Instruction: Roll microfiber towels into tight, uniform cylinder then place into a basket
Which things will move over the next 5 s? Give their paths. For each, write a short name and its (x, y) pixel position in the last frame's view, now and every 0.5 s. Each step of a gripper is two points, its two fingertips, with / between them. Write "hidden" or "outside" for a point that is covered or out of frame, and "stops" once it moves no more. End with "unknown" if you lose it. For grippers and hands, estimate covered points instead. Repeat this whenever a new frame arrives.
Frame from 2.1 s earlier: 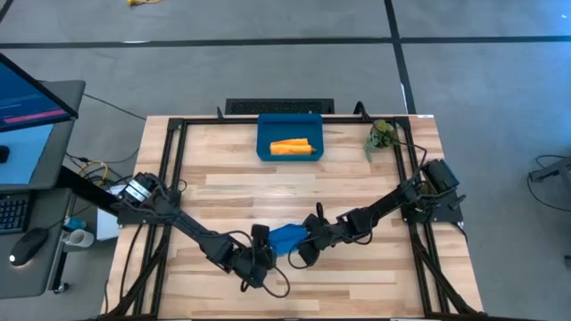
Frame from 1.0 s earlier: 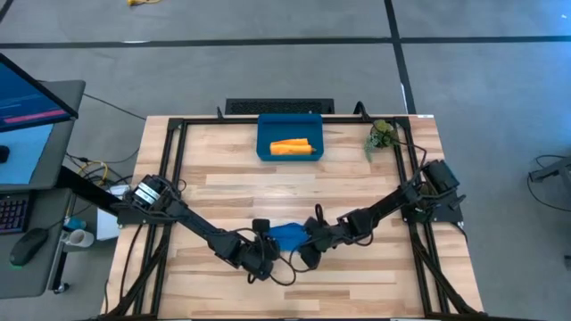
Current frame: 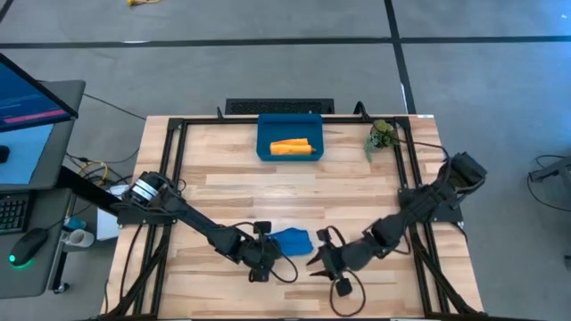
blue microfiber towel: (289, 243) (289, 243) (289, 243) (290, 246) (292, 254) (290, 251) (295, 257) (300, 262) stops
robot's left gripper: (276, 252)/(276, 253) (276, 254)/(276, 255) (277, 253)/(277, 255) (277, 253)/(277, 255) (273, 252)/(272, 257) (271, 258)/(269, 262) (281, 260)/(280, 263) (287, 260)/(286, 263) (289, 253)/(288, 256) stops
robot's right gripper: (309, 275)/(306, 265) (302, 267)/(298, 255) (301, 255)/(298, 242) (301, 256)/(301, 254) (304, 266)/(305, 265) (301, 258)/(302, 257) (307, 269)/(308, 269) (308, 273)/(309, 272) (306, 272)/(308, 270) (306, 274)/(310, 268) (305, 275)/(307, 264)

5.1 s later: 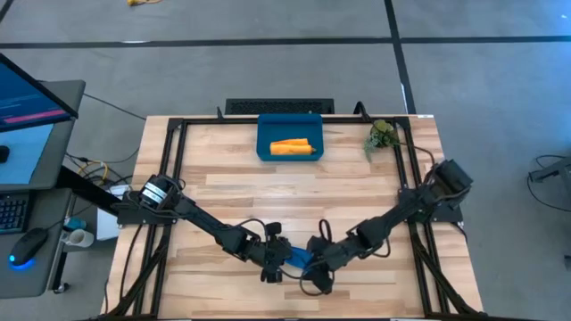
robot's right gripper: (302, 279)/(304, 268) (304, 271)/(307, 266) (311, 266)/(313, 262) (310, 263)/(312, 259) (311, 267)/(314, 263) (313, 266)/(316, 260) (326, 249)/(328, 242) (316, 253)/(319, 244) (304, 256)/(307, 242) (306, 264)/(309, 252) (310, 263)/(310, 261)

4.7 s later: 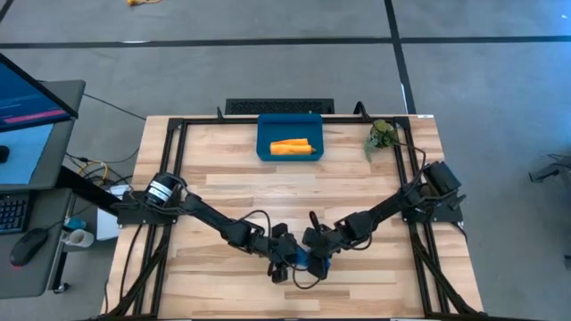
blue microfiber towel: (309, 259) (309, 259) (307, 239) (300, 189) (297, 133) (294, 124) (294, 130) stops
robot's left gripper: (294, 256)/(294, 262) (288, 251)/(288, 258) (280, 264)/(280, 271) (273, 241)/(273, 246) (274, 211)/(272, 216) (267, 190)/(265, 194) (262, 182)/(259, 186) (261, 179)/(259, 182) (260, 172)/(258, 175) (257, 169)/(255, 172) (241, 164)/(241, 170)
robot's right gripper: (309, 266)/(311, 258) (310, 263)/(311, 261) (310, 244)/(311, 242) (302, 192)/(302, 191) (300, 140)/(300, 138) (293, 125)/(293, 123) (294, 135)/(294, 133) (296, 138)/(296, 135) (298, 139)/(297, 129) (301, 140)/(301, 129) (308, 147)/(309, 138)

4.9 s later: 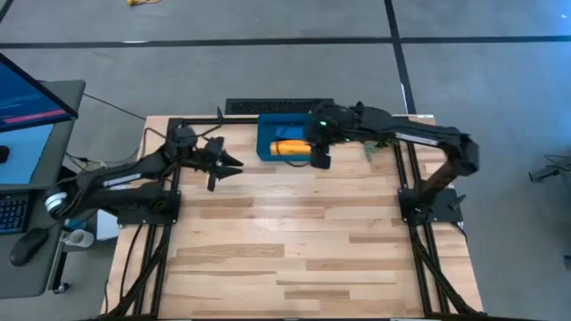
robot's left gripper: (246, 164)/(245, 169) (222, 164)/(223, 170) (224, 182)/(224, 182) (222, 187)/(222, 187) stops
robot's right gripper: (305, 145)/(306, 135) (316, 160)/(318, 152) (334, 161)/(337, 154) (339, 174)/(342, 167) (346, 181)/(348, 175) (352, 181)/(354, 174) (358, 175)/(360, 169) stops

